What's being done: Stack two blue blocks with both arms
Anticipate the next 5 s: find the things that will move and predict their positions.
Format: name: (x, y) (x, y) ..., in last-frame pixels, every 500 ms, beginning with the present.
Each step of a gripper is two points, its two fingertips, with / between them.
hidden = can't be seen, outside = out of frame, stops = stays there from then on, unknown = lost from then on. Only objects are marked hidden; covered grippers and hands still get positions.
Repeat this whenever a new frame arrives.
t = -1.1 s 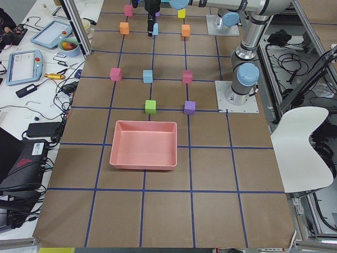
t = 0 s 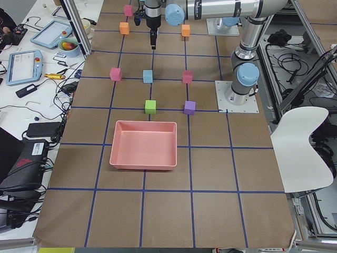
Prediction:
light blue block: (148, 76) (148, 76) (148, 76) (148, 76) (148, 76) (148, 76) (147, 76) (146, 76) (149, 71) (152, 64) (155, 58)
light blue block: hidden hidden hidden (154, 29) (153, 29) (153, 28) hidden hidden hidden hidden (167, 51)
left gripper: (154, 49)/(154, 43) (151, 60)/(152, 54) (149, 70)/(149, 64) (147, 79)/(147, 73) (146, 80)/(146, 73) (145, 80)/(146, 74) (144, 79)/(145, 74) (143, 78)/(144, 74) (146, 72)/(147, 68) (149, 66)/(150, 62) (153, 60)/(153, 55)
right gripper: outside outside outside (154, 30)/(154, 25) (154, 30)/(154, 26) (155, 32)/(155, 29) (158, 38)/(158, 35) (161, 44)/(161, 40) (163, 44)/(163, 40) (165, 44)/(165, 39) (166, 44)/(166, 38)

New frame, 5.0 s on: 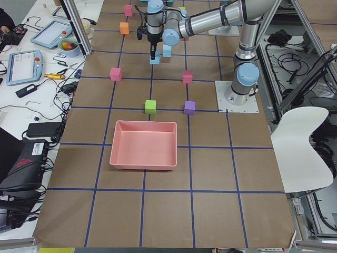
light blue block: (155, 58) (159, 50) (163, 47) (165, 44) stops
left gripper: (153, 60)/(153, 55) (158, 52)/(158, 47) (161, 48)/(161, 44) (164, 46)/(164, 42) (166, 44)/(166, 40) (165, 45)/(165, 41) (164, 45)/(164, 41) (166, 47)/(166, 42) (165, 43)/(165, 37) (160, 41)/(161, 36) (154, 42)/(155, 36)
right gripper: (166, 44)/(166, 38) (163, 32)/(163, 27) outside outside outside outside outside outside outside outside outside

